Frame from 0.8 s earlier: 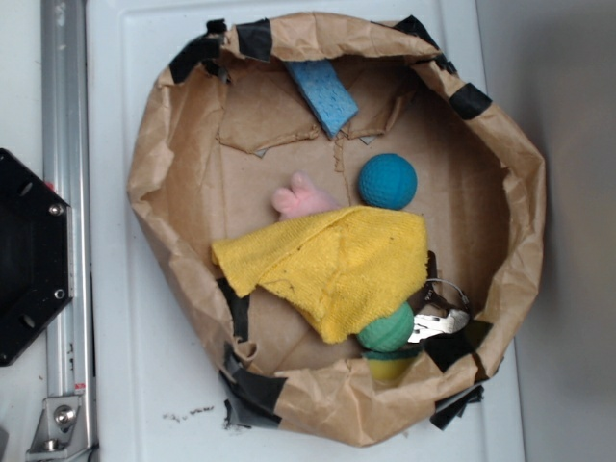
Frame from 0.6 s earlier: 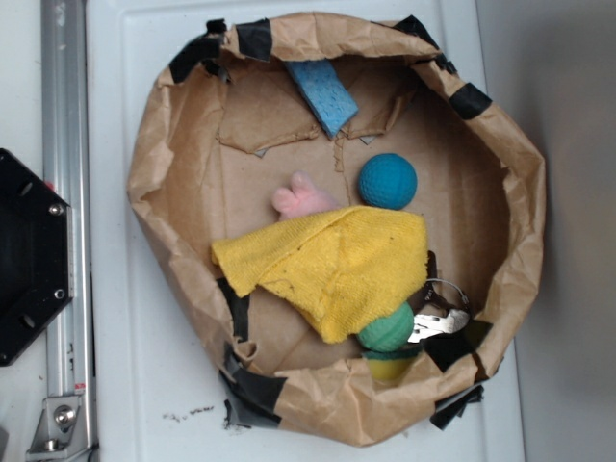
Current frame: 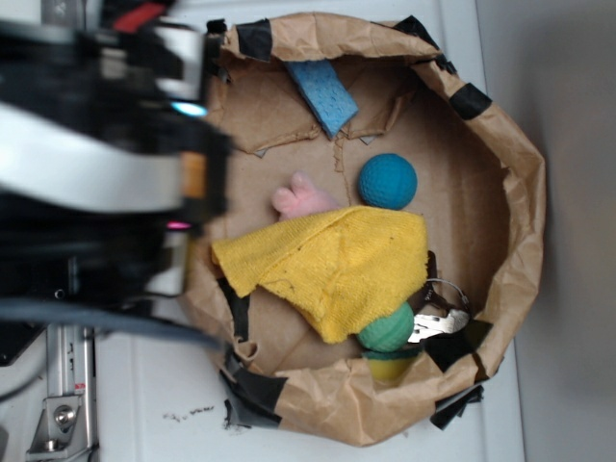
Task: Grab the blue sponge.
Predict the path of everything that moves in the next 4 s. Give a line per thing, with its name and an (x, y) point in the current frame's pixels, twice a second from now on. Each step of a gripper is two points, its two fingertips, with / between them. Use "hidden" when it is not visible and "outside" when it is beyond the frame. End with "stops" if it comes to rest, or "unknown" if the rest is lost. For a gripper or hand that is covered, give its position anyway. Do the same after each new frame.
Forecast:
blue sponge: (322, 95) hidden hidden (316, 92) (310, 90) (303, 87) (301, 110) (309, 175) (300, 201)
black robot gripper: (214, 135)/(197, 252) (316, 101)/(257, 164) (339, 90)/(281, 131) (339, 86)/(293, 115) (332, 84)/(297, 108) (323, 83)/(301, 103) (322, 107)/(308, 127) (332, 166)/(319, 196) (328, 192)/(317, 223)

